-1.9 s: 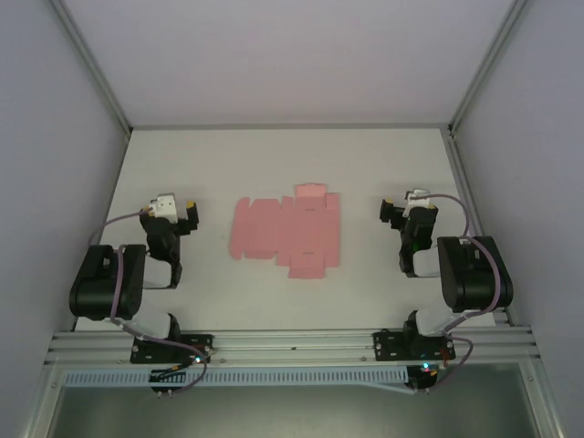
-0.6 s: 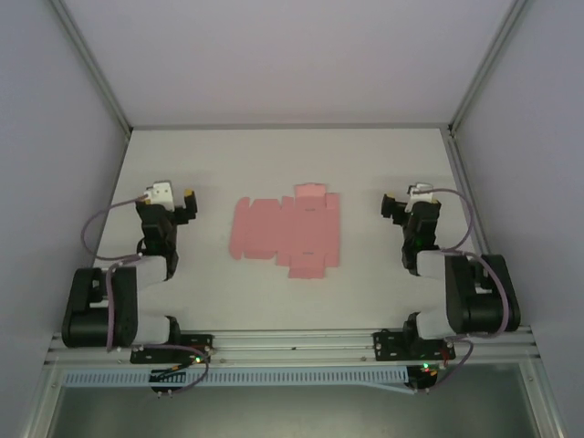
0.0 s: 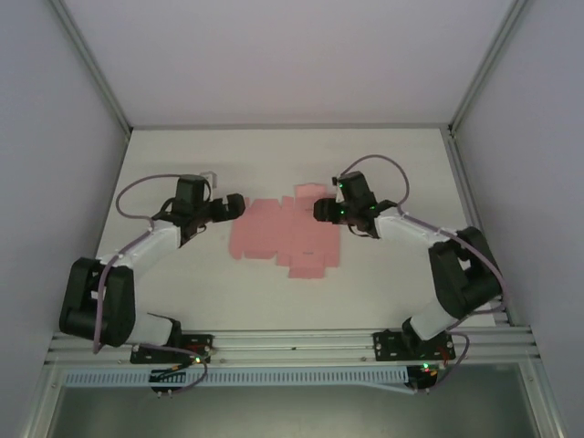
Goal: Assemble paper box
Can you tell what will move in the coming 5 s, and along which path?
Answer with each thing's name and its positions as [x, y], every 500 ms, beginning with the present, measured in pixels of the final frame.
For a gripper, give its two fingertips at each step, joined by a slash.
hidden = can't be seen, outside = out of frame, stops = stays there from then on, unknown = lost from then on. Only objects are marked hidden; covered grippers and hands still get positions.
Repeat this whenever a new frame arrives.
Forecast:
pink paper box: [289, 230] [290, 230] [292, 229] [292, 218] [292, 200] [298, 193] [301, 212] [301, 226] [299, 230] [297, 238] [295, 246]
robot's left gripper: [211, 205]/[239, 199] [219, 221]/[246, 214] [237, 219]/[256, 213] [249, 212]/[249, 212] [246, 190]/[246, 190] [243, 187]/[243, 187] [218, 190]/[240, 191] [203, 208]/[231, 203] [208, 210]/[236, 204] [214, 202]/[241, 197] [230, 208]/[257, 211]
robot's right gripper: [317, 207]/[333, 207] [319, 222]/[328, 223] [319, 220]/[328, 222] [322, 221]/[335, 223] [346, 207]/[362, 210] [345, 202]/[348, 200] [341, 211]/[341, 211] [337, 218]/[337, 218] [325, 207]/[325, 207] [303, 212]/[303, 212] [301, 209]/[301, 209]

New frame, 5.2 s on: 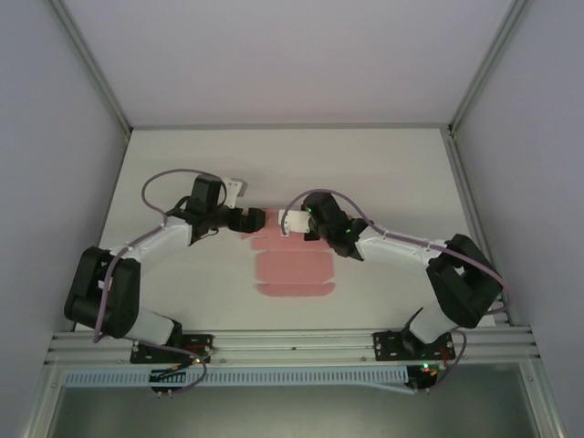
pink paper box: [294, 248] [293, 247] [294, 245] [294, 242] [295, 243] [296, 244] [297, 245] [294, 244] [293, 236] [295, 225] [296, 229]
robot's left gripper: [238, 210]/[264, 215] [246, 205]/[275, 209] [232, 208]/[261, 209] [242, 232]/[256, 230] [251, 233]/[259, 232] [260, 228]/[260, 228] [277, 229]/[277, 229] [278, 228]/[280, 228] [245, 211]/[277, 217] [199, 204]/[230, 196] [194, 212]/[222, 202]
robot's right gripper: [300, 209]/[300, 208] [304, 210]/[304, 210] [304, 208]/[304, 207] [309, 204]/[309, 204] [309, 206]/[309, 205] [309, 206]/[309, 206] [309, 205]/[309, 205] [312, 206]/[313, 206] [312, 203]/[312, 203] [302, 187]/[302, 187] [301, 200]/[301, 200]

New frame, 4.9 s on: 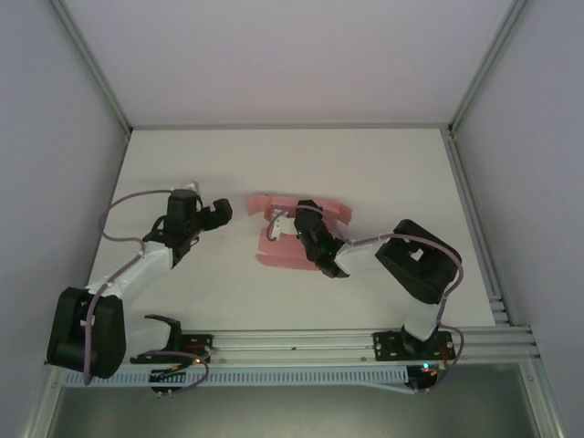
pink paper box: [297, 229] [296, 231] [299, 233] [303, 234] [304, 235] [305, 236] [306, 237] stops
robot's left gripper: [194, 212]/[223, 202] [216, 192]/[241, 186] [246, 210]/[265, 213] [246, 209]/[265, 218] [269, 212]/[279, 220] [270, 220]/[280, 227] [276, 214]/[285, 221] [282, 212]/[286, 216] [283, 211]/[292, 217] [283, 215]/[291, 221] [287, 211]/[296, 218]
robot's right gripper: [301, 200]/[301, 200] [300, 200]/[300, 200] [302, 199]/[302, 199] [304, 200]/[304, 199] [303, 201]/[303, 201] [304, 205]/[304, 205] [306, 205]/[306, 204] [309, 203]/[309, 203] [311, 203]/[311, 203] [312, 206]/[312, 206] [308, 211]/[308, 210]

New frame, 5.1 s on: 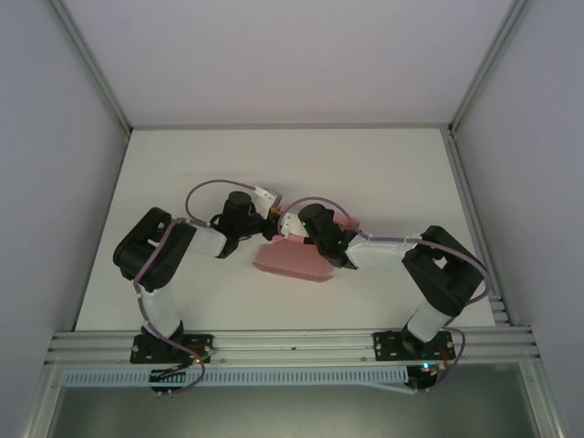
pink paper box: [304, 242] [305, 245] [296, 247] [292, 247] [304, 243] [304, 242] [305, 241] [304, 241] [297, 242] stops
robot's left gripper: [287, 212]/[292, 216] [285, 209]/[289, 211] [263, 211]/[286, 223] [260, 225]/[281, 241] [259, 209]/[276, 219] [278, 209]/[285, 214] [282, 207]/[282, 207] [289, 199]/[289, 200] [271, 207]/[271, 207] [274, 211]/[274, 211] [272, 212]/[275, 213]
robot's right gripper: [308, 211]/[308, 211] [309, 208]/[309, 208] [299, 209]/[299, 209] [307, 202]/[307, 202] [310, 204]/[310, 204] [311, 204]/[311, 204] [312, 205]/[313, 205] [317, 203]/[317, 203] [303, 209]/[310, 195] [289, 176]/[305, 164] [284, 200]/[295, 189]

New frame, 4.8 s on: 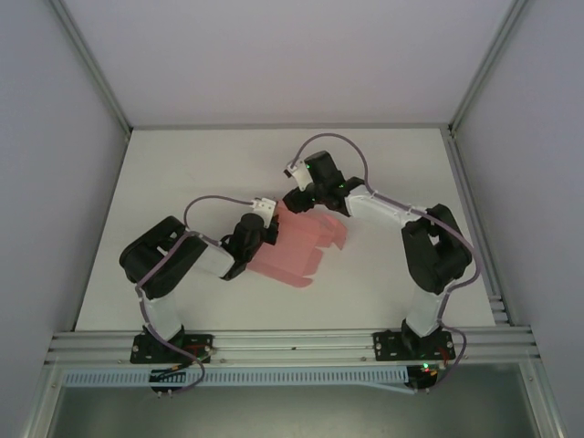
pink paper box: [293, 242] [294, 243] [290, 228] [287, 228] [285, 227] [287, 224] [287, 225] [287, 225] [285, 223] stops
robot's left gripper: [273, 210]/[275, 211] [273, 213]/[273, 213] [266, 202]/[266, 202] [262, 204]/[262, 204] [261, 205]/[261, 205] [262, 202]/[262, 202] [261, 202]/[261, 202] [263, 202]/[263, 202] [261, 204]/[261, 204] [256, 199]/[256, 199] [259, 199]/[259, 199]
robot's right gripper: [286, 197]/[298, 186] [284, 199]/[296, 188] [313, 180]/[345, 165] [317, 200]/[346, 186] [309, 196]/[337, 188] [333, 207]/[364, 199] [334, 226]/[364, 220] [315, 208]/[344, 200] [307, 211]/[337, 201] [353, 205]/[387, 201] [352, 214]/[381, 208]

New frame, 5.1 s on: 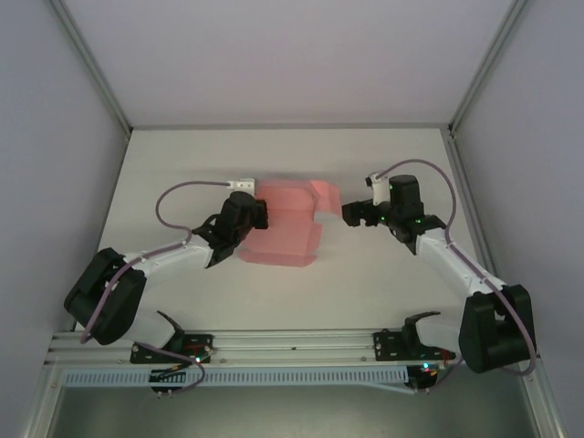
pink paper box: [286, 221] [281, 223] [281, 222] [298, 218] [294, 220] [278, 220] [267, 235] [276, 243] [284, 243] stops
robot's left gripper: [261, 199]/[261, 199] [262, 199]/[262, 199] [261, 199]/[261, 199] [269, 199]/[269, 199] [266, 200]/[266, 200] [261, 184]/[261, 184] [272, 206]/[272, 206] [290, 218]/[290, 222] [298, 192]/[299, 221] [207, 162]/[241, 165] [184, 197]/[214, 187]
robot's right gripper: [345, 206]/[373, 197] [311, 213]/[331, 197] [301, 202]/[316, 192] [322, 189]/[323, 189] [306, 203]/[334, 194] [328, 188]/[360, 186] [361, 207]/[395, 211] [363, 217]/[396, 222] [355, 220]/[387, 222] [308, 218]/[334, 205] [287, 223]/[301, 210]

